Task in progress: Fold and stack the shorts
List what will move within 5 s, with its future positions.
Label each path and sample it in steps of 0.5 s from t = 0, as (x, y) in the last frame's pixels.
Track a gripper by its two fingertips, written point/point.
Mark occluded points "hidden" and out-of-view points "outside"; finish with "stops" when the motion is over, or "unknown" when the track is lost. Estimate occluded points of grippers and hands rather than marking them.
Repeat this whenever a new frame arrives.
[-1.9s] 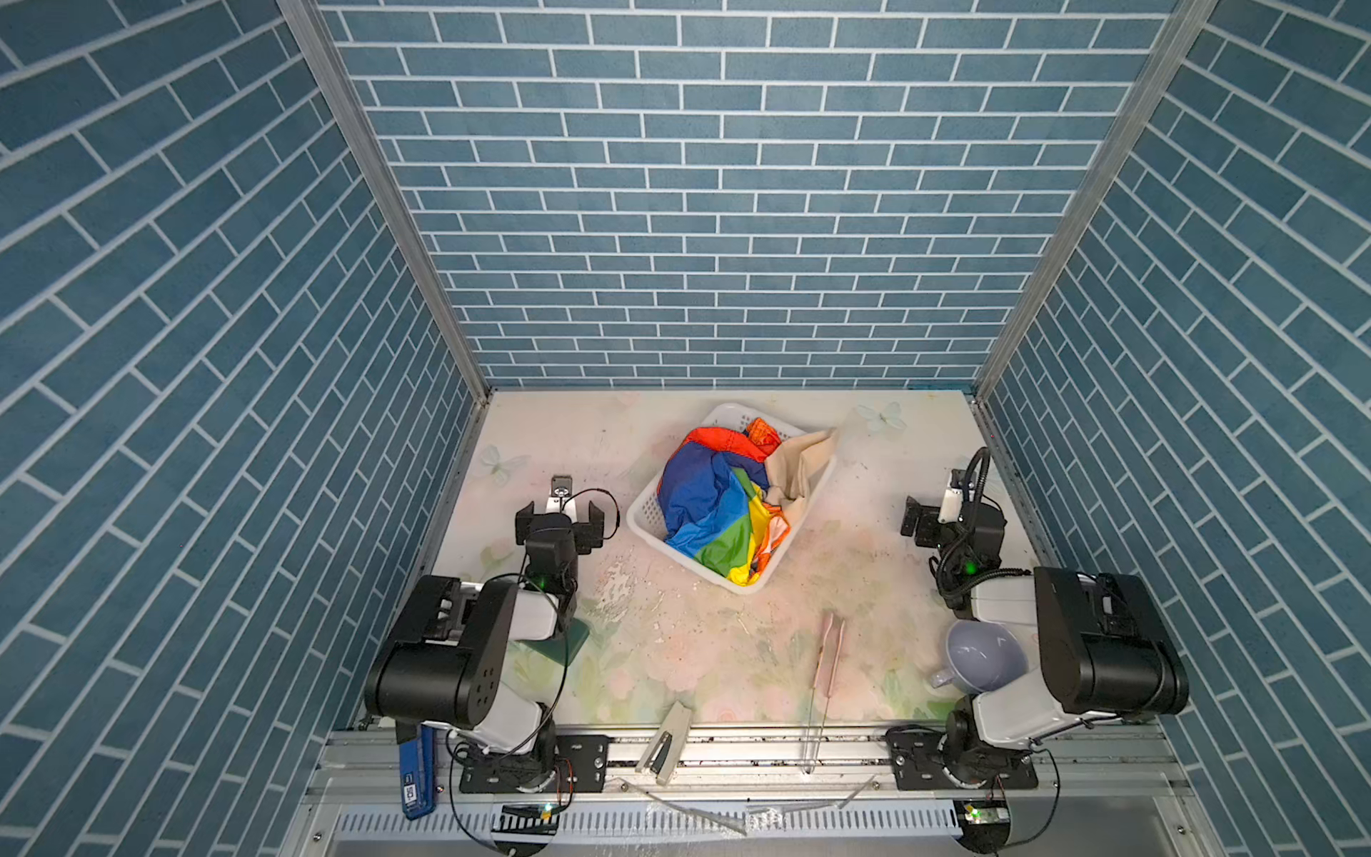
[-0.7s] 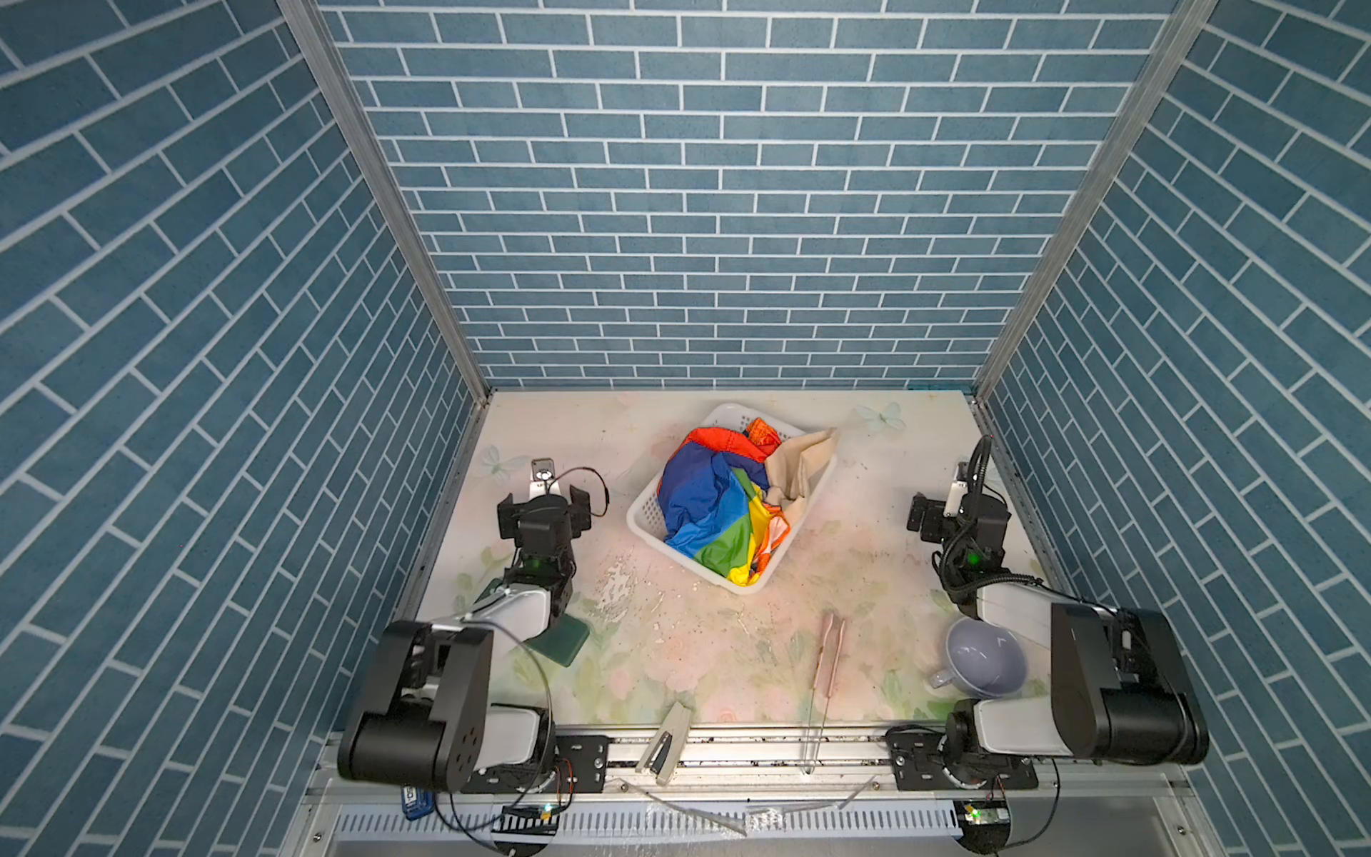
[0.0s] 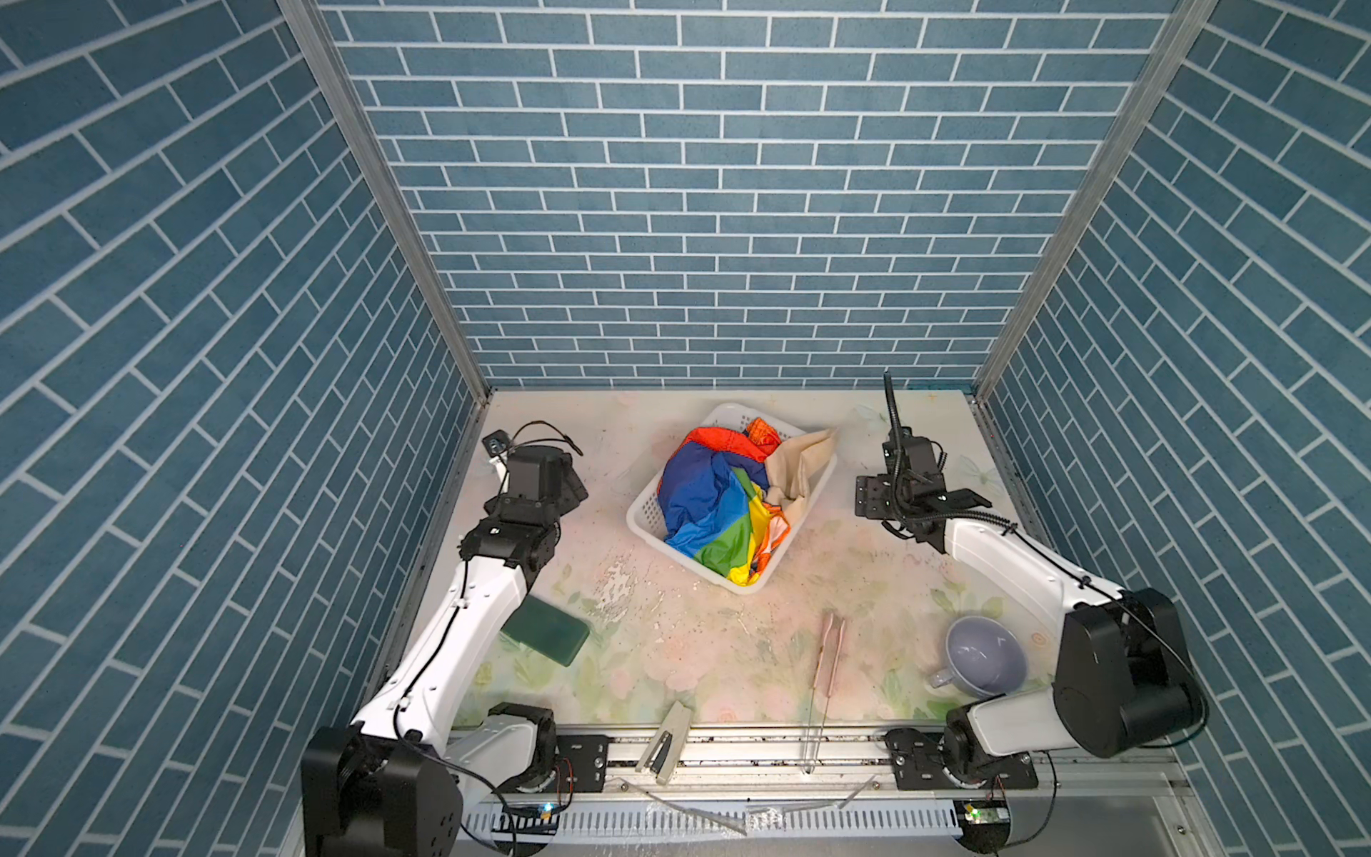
white plastic basket: (733, 497) (733, 497) (764, 479) (795, 460) (812, 456) (814, 456) (837, 478) (866, 505) (874, 508) (876, 506) (895, 468)
rainbow striped shorts: (722, 501) (722, 501) (753, 482) (784, 462) (802, 458) (805, 458) (829, 478) (858, 503) (864, 504) (865, 500) (883, 461)
beige shorts: (795, 467) (795, 467) (824, 452) (853, 438) (868, 431) (868, 432) (902, 466) (945, 508) (950, 516) (946, 516) (946, 485)
robot's left gripper: (519, 498)/(565, 473) (581, 542)/(628, 525) (631, 508)/(672, 495) (704, 462)/(734, 453) (722, 462)/(736, 460) (704, 454)/(733, 451) (723, 479)/(751, 475) (782, 467)/(809, 467) (740, 428)/(778, 429) (748, 506)/(767, 504) (780, 447)/(799, 445)
robot's right gripper: (861, 491)/(904, 494) (817, 500)/(854, 509) (800, 499)/(832, 510) (829, 513)/(865, 524) (902, 453)/(942, 475) (885, 419)/(913, 438) (903, 475)/(908, 480) (946, 535)/(949, 541) (947, 528)/(958, 559) (916, 542)/(924, 560) (897, 502)/(909, 527)

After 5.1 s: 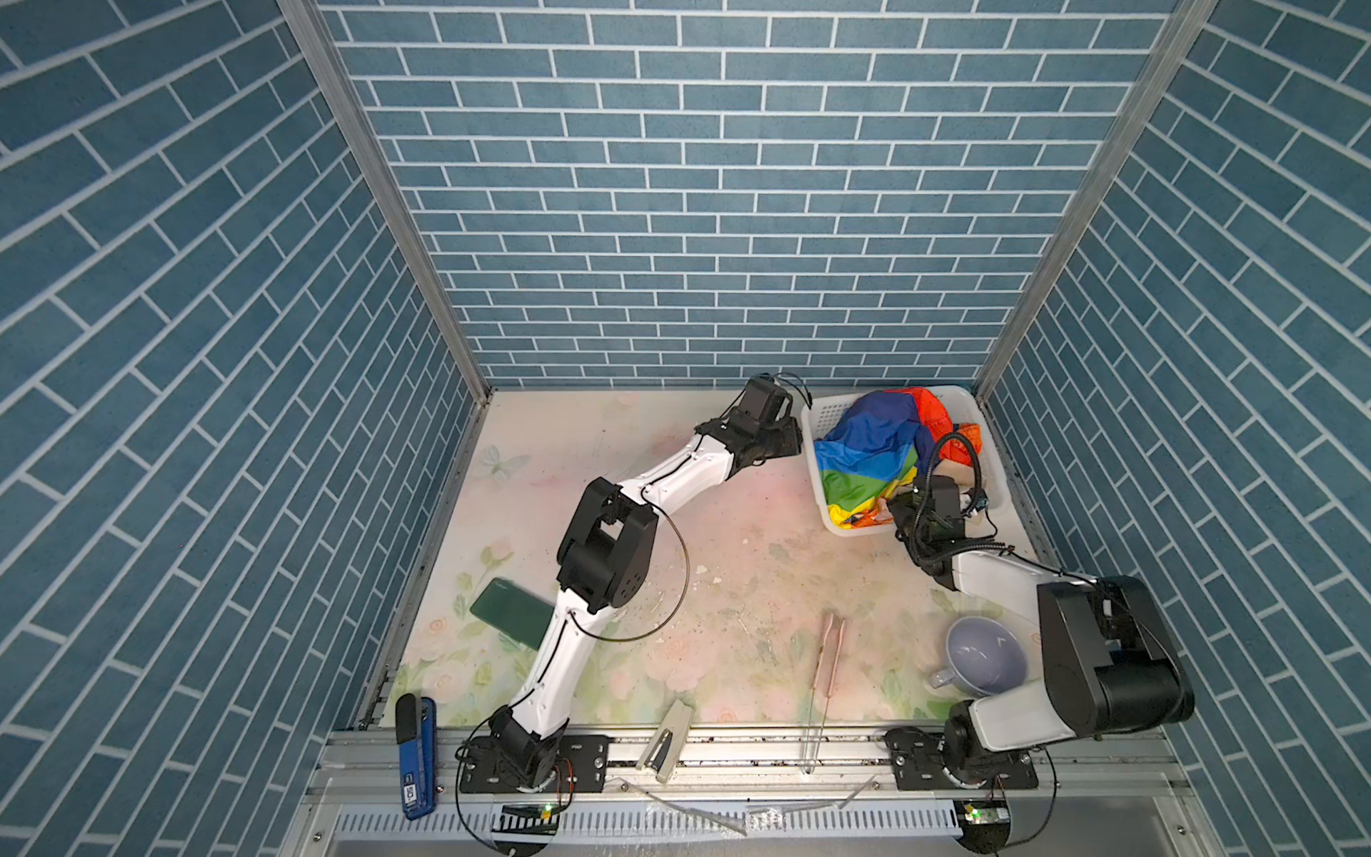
rainbow striped shorts: (887, 452) (887, 437) (887, 428) (887, 428) (885, 428) (865, 411) (840, 390) (756, 456) (658, 544) (647, 568) (647, 568)
beige shorts: (947, 478) (936, 464) (930, 456) (930, 456) (930, 456) (918, 459) (903, 462) (891, 456) (880, 448) stops
robot's left gripper: (786, 439)/(805, 436) (798, 440)/(817, 437) (759, 416)/(786, 411) (669, 459)/(699, 455) (641, 480)/(681, 477) (615, 482)/(657, 478) (604, 478)/(646, 472) (572, 483)/(625, 471) (520, 490)/(581, 467) (566, 489)/(619, 469) (627, 472)/(657, 460)
robot's right gripper: (899, 496)/(911, 521) (900, 471)/(911, 498) (924, 436)/(949, 478) (925, 430)/(966, 457) (882, 419)/(916, 435) (885, 402)/(885, 402) (889, 306)/(889, 306) (798, 273)/(798, 273) (698, 447)/(712, 438) (744, 464)/(783, 459) (698, 455)/(729, 457)

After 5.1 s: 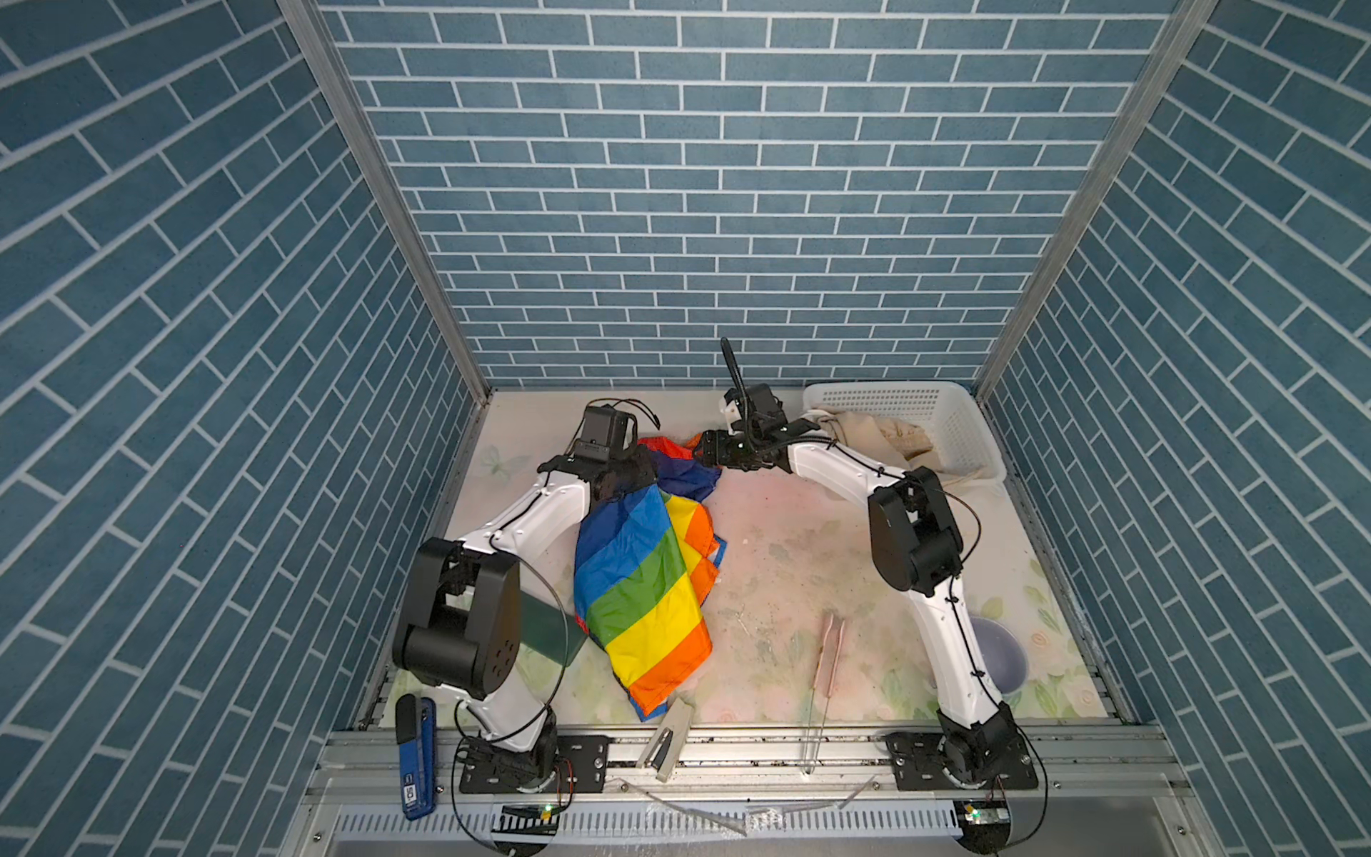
rainbow striped shorts: (647, 568) (666, 514) (709, 463) (702, 497) (705, 503) (709, 503) (705, 494) (695, 473) (691, 488) (688, 506) (688, 510)
robot's left gripper: (639, 472)/(656, 465) (670, 401)/(670, 401) (683, 399)/(683, 398) (662, 446)/(669, 443) (636, 452)/(663, 437) (632, 427)/(664, 410) (663, 419)/(696, 404) (562, 404)/(602, 383) (560, 464)/(597, 437) (598, 457)/(634, 431) (701, 423)/(740, 424)
robot's right gripper: (692, 454)/(721, 456) (700, 413)/(700, 413) (751, 326)/(751, 326) (716, 369)/(716, 369) (731, 429)/(765, 426) (773, 478)/(813, 478) (758, 502)/(774, 504) (732, 325)/(732, 325) (652, 457)/(652, 457) (696, 595)/(717, 578) (780, 531)/(805, 528)

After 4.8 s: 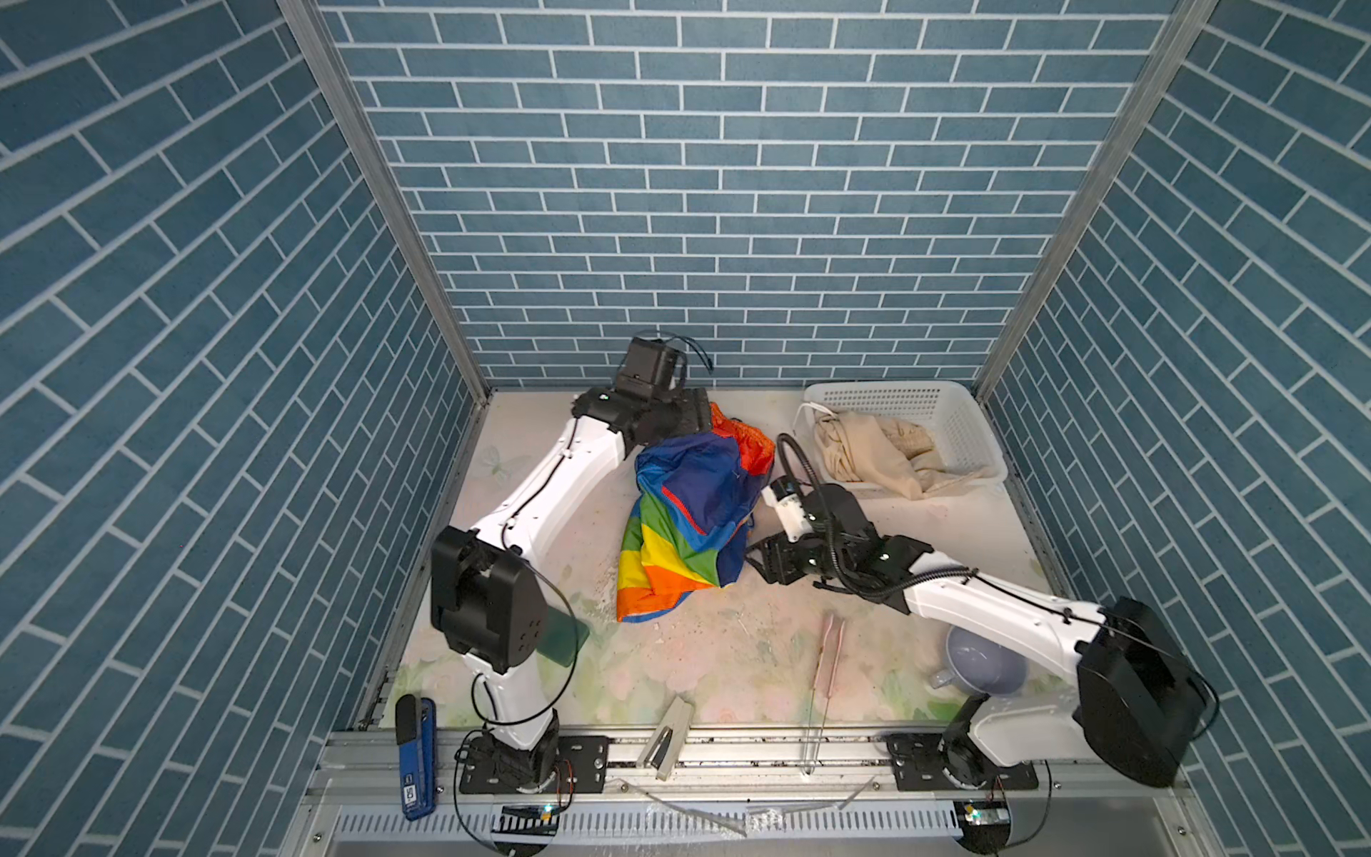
rainbow striped shorts: (688, 510) (690, 510) (690, 506) (690, 506) (686, 511) (682, 505) (679, 492) (678, 475) (689, 404) (680, 455) (675, 490)
robot's left gripper: (669, 419)/(711, 411) (731, 447)/(769, 460) (743, 466)/(778, 481) (764, 479)/(765, 479) (733, 414)/(734, 414) (708, 420)/(708, 420) (671, 409)/(671, 409) (598, 376)/(599, 376) (592, 279)/(592, 279) (583, 368)/(583, 368) (597, 493)/(597, 493)
robot's right gripper: (746, 552)/(772, 542) (829, 513)/(846, 515) (854, 530)/(871, 536) (855, 537)/(866, 541) (776, 537)/(800, 526) (700, 572)/(720, 550) (677, 570)/(693, 551) (737, 425)/(737, 425) (754, 270)/(754, 270) (766, 359)/(766, 359) (766, 485)/(766, 485)

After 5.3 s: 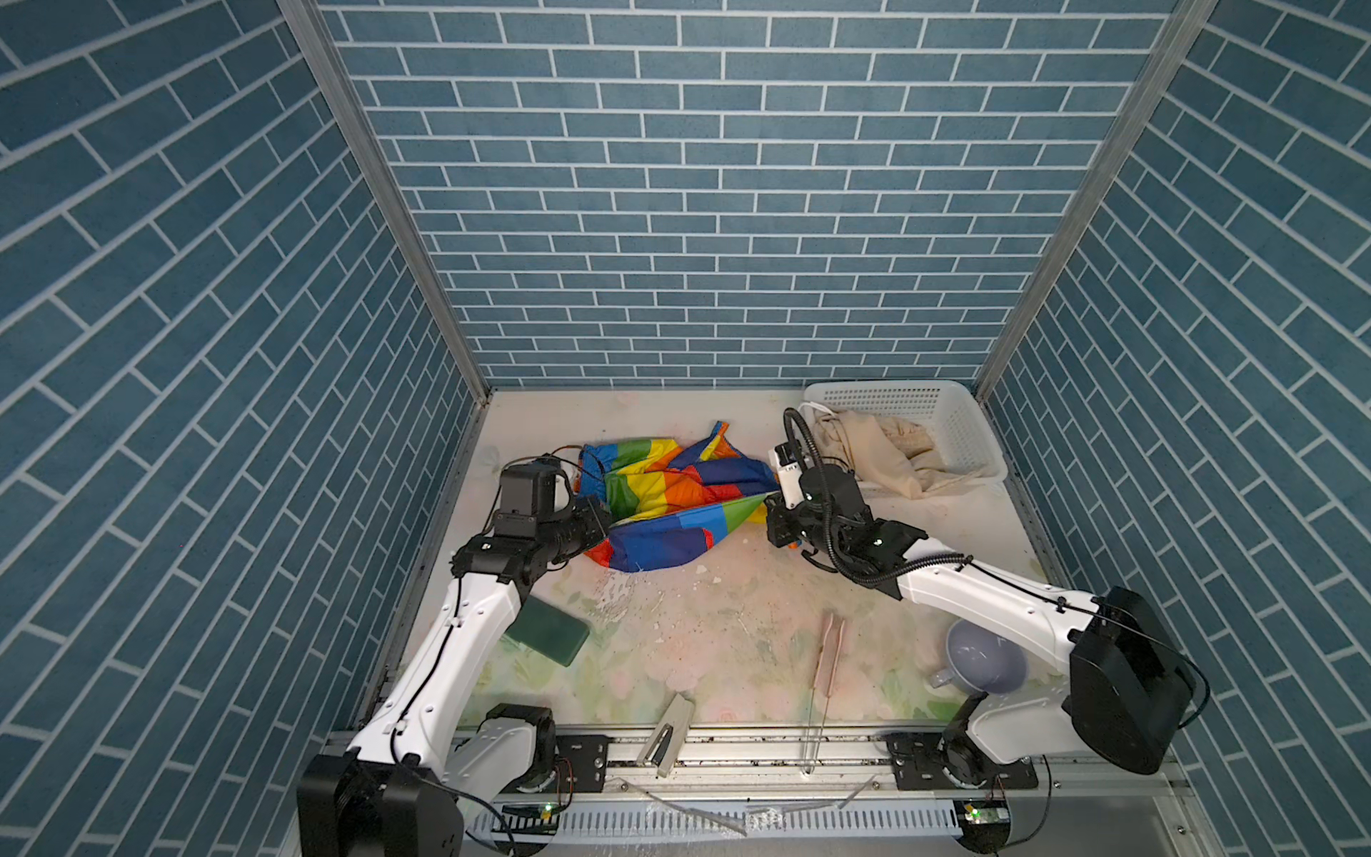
rainbow striped shorts: (675, 499) (681, 491) (685, 452) (694, 418) (704, 427) (703, 486) (711, 512) (712, 514) (713, 525) (708, 525) (679, 525)
robot's left gripper: (606, 518)/(607, 518) (617, 491)/(617, 491) (620, 402)/(620, 402) (613, 208)/(613, 208) (625, 414)/(625, 414) (632, 524)/(632, 524) (548, 583)/(582, 559) (559, 559)/(595, 531) (591, 525)/(617, 504) (604, 497)/(606, 496) (541, 471)/(557, 459)
robot's right gripper: (769, 496)/(769, 496) (780, 471)/(780, 471) (764, 384)/(764, 384) (811, 203)/(811, 203) (799, 405)/(799, 405) (813, 521)/(813, 521) (840, 558)/(870, 563) (861, 533)/(896, 535) (851, 519)/(886, 519) (799, 464)/(833, 462) (748, 415)/(776, 414)

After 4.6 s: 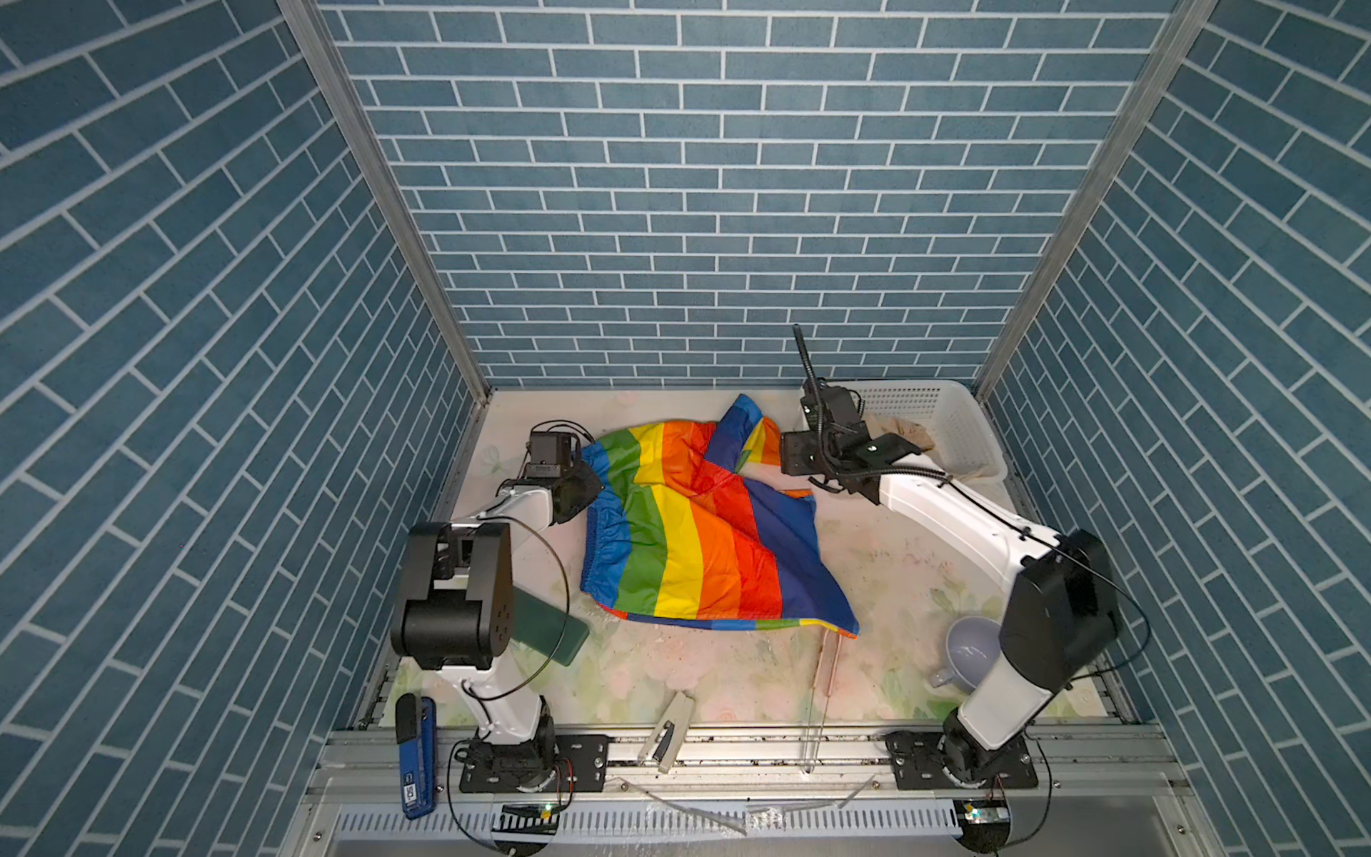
rainbow striped shorts: (703, 525) (673, 525) (673, 525) (673, 525) (673, 525) (673, 525) (673, 525) (683, 533) (684, 541) stops
robot's left gripper: (588, 490)/(590, 488) (536, 471)/(554, 458) (578, 469)/(590, 463) (603, 481)/(614, 476) (600, 489)/(610, 485) (599, 492)/(610, 488) (598, 495)/(607, 491) (594, 503)/(602, 499) (590, 505)/(599, 500) (577, 443)/(603, 429) (614, 457)/(631, 449)
robot's right gripper: (782, 447)/(814, 445) (733, 407)/(762, 406) (698, 414)/(726, 413) (713, 402)/(713, 402) (714, 378)/(722, 379) (702, 413)/(724, 415) (715, 427)/(715, 427) (761, 408)/(761, 408) (766, 506)/(785, 506) (784, 488)/(797, 487) (747, 469)/(752, 469)

